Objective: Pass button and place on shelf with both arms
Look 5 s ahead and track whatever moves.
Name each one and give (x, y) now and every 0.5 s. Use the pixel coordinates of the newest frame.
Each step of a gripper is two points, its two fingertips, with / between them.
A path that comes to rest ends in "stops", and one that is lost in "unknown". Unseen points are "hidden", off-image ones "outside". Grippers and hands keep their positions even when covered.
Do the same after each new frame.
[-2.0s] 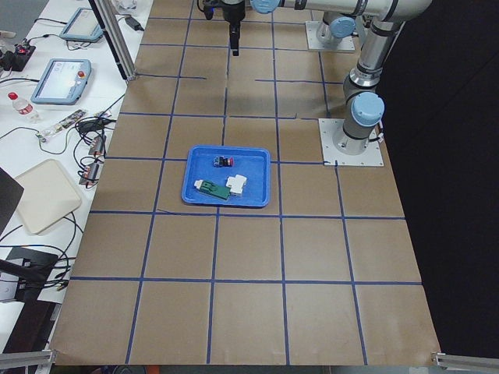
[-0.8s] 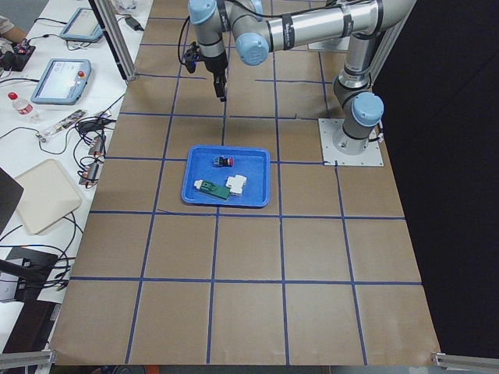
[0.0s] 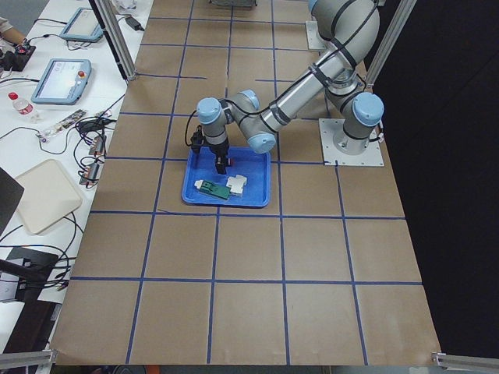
red and black push button: (224, 161) (224, 161) (224, 161) (223, 161) (219, 144) (214, 116) (208, 88) (213, 57) (219, 28) (221, 20) (222, 12)
robot's left gripper: (224, 173)/(226, 155) (230, 173)/(231, 155) (231, 171)/(231, 154) (231, 168)/(231, 159) (223, 161)/(225, 153) (210, 134)/(218, 129) (203, 95)/(212, 97) (210, 55)/(219, 56) (216, 29)/(225, 29) (219, 15)/(228, 16) (220, 11)/(229, 12)

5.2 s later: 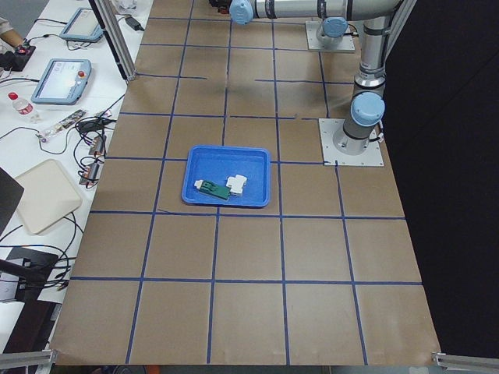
robot's left gripper: (220, 12)/(229, 13) (220, 12)/(229, 12) (221, 11)/(230, 12) (221, 11)/(230, 12) (221, 11)/(230, 12) (221, 11)/(230, 12) (221, 11)/(230, 12) (218, 11)/(231, 12) (213, 11)/(233, 13) (208, 29)/(228, 28) (213, 42)/(233, 37)
robot's right gripper: outside outside outside outside/(232, 2) outside/(232, 3) (217, 2)/(229, 4) (219, 2)/(227, 4) (218, 2)/(227, 3) (218, 1)/(226, 3) outside/(229, 0) outside

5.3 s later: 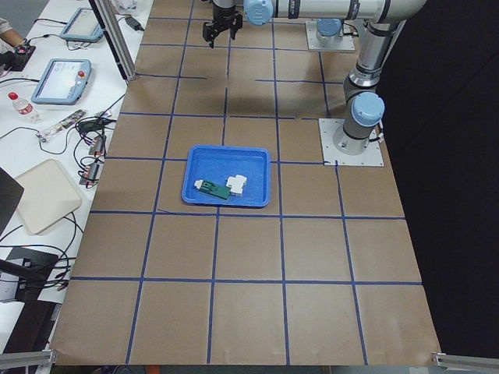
robot's left gripper: (212, 48)/(232, 40) (207, 53)/(221, 41) (211, 57)/(220, 43) (215, 60)/(220, 46) (218, 60)/(219, 45) stops

